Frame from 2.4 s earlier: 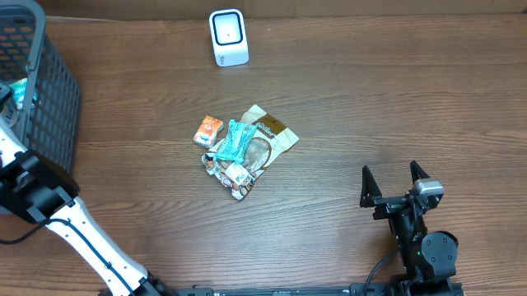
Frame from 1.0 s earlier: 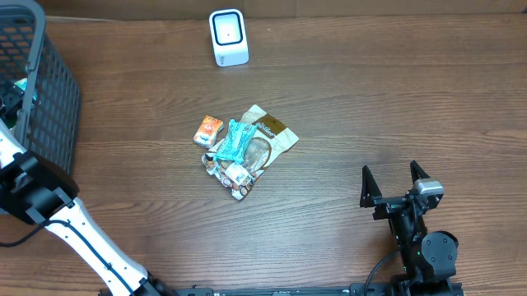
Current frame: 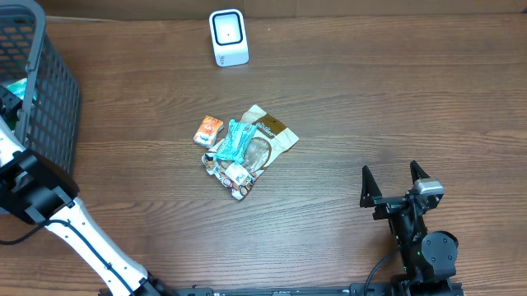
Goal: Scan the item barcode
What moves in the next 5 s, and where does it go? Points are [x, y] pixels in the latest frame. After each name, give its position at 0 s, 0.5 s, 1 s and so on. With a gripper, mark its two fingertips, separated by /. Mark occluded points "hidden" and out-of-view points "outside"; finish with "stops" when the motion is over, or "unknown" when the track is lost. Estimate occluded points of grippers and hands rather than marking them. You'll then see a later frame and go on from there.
green-lidded jar: [10, 121] hidden [40, 62] [152, 93] [176, 141] [183, 150] stops
robot's left gripper: outside/[14, 114] outside [2, 70]/[36, 48] [132, 88]/[162, 81] [160, 133]/[185, 127] [166, 144]/[191, 138] [159, 133]/[191, 126] [40, 39]/[95, 17] outside outside/[7, 84] [1, 104]/[28, 85]

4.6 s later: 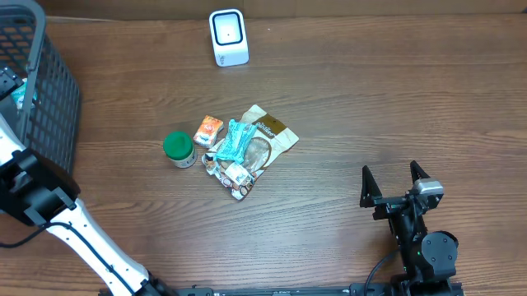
small teal tissue pack: [23, 93] [23, 93] hidden hidden hidden hidden hidden hidden [144, 54] [284, 126] [305, 156]
robot's left gripper: outside/[10, 83] [2, 102]/[29, 85] [15, 108]/[39, 92] [18, 103]/[33, 94] [25, 104]/[31, 100] [38, 118]/[39, 118] [30, 114]/[30, 114] outside [150, 68]/[151, 68] [281, 132]/[282, 133] [299, 154]/[309, 154]

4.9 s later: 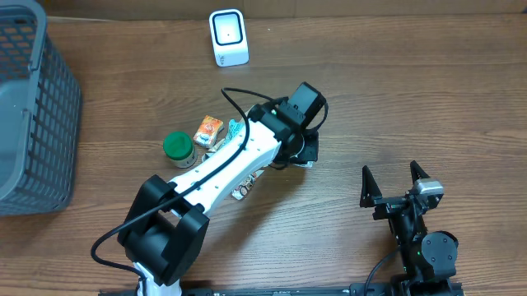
robot's left gripper: [303, 154]/[303, 154] [276, 152]/[315, 153] [156, 89]/[204, 87] [114, 93]/[161, 87] [108, 91]/[156, 86] stops
robot's right gripper: [367, 168]/[410, 163] [367, 168]/[410, 163] [367, 168]/[410, 163] [354, 174]/[394, 163] [347, 171]/[384, 165] [318, 160]/[328, 160] [283, 176]/[289, 177] [319, 172]/[325, 175] [311, 136]/[319, 137] [302, 177]/[302, 177] [323, 135]/[324, 135]

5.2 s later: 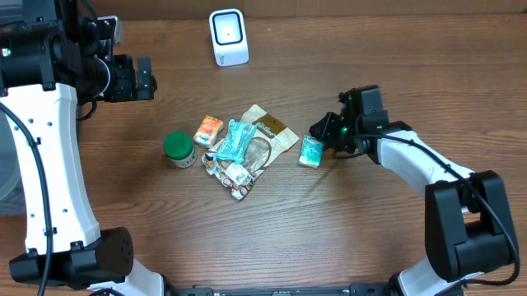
small teal tissue pack: [311, 151] [311, 152] [311, 153] [309, 145] [305, 125] [301, 104] [294, 99] [282, 107] [267, 77] [250, 54] [234, 30]
robot's right gripper: [312, 133]/[317, 135] [317, 154]/[326, 161] [310, 157]/[321, 164] [313, 163]/[319, 168] [309, 157]/[309, 157] [301, 112]/[301, 112] [295, 113]/[295, 113] [288, 123]/[288, 123] [262, 36]/[262, 36] [242, 14]/[242, 14] [244, 35]/[244, 35]

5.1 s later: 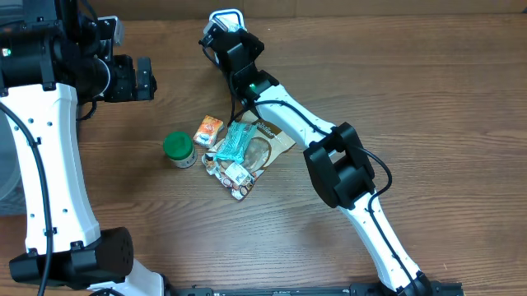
small teal tissue pack: [231, 25] hidden [296, 22] [340, 66] [399, 128] [399, 140] [399, 140] [399, 140] [399, 140] [399, 140] hidden
long teal wipes packet: [236, 141] [236, 141] [236, 141] [236, 141] [236, 141] [236, 141] [236, 141] [235, 141] [236, 142] [257, 144] [286, 150]
beige and brown snack pouch: [250, 152] [250, 152] [250, 152] [250, 152] [250, 152] [250, 152] [250, 152] [250, 152] [250, 154] [260, 157] [266, 158]
robot's right gripper: [243, 33]/[244, 33] [244, 32]/[244, 32] [262, 18]/[262, 18] [389, 87]/[389, 87] [400, 140]/[403, 141] [389, 132]/[406, 139] [311, 112]/[327, 116] [248, 137]/[265, 139] [242, 152]/[248, 152] [270, 151]/[270, 151] [315, 159]/[315, 158]

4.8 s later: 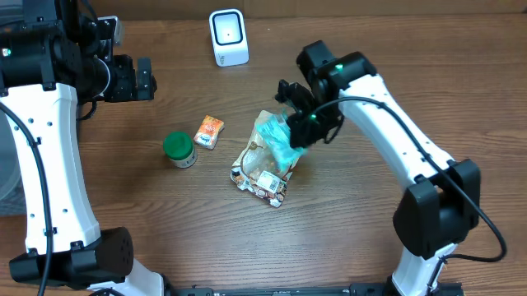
long teal wipes packet: [280, 141] [295, 164] [295, 162] [293, 161] [288, 161] [285, 161] [286, 155] [286, 141] [287, 136] [278, 84] hidden
beige and brown snack pouch: [267, 158] [266, 159] [267, 158] [264, 156] [260, 155] [257, 154] stops
robot's right gripper: [299, 145]/[299, 145] [310, 159]/[310, 158] [311, 144]/[340, 125] [317, 154]/[334, 158] [308, 159]/[320, 165] [300, 166]/[301, 166] [302, 154]/[302, 154] [303, 147]/[303, 147] [311, 150]/[311, 150] [291, 52]/[291, 52] outside

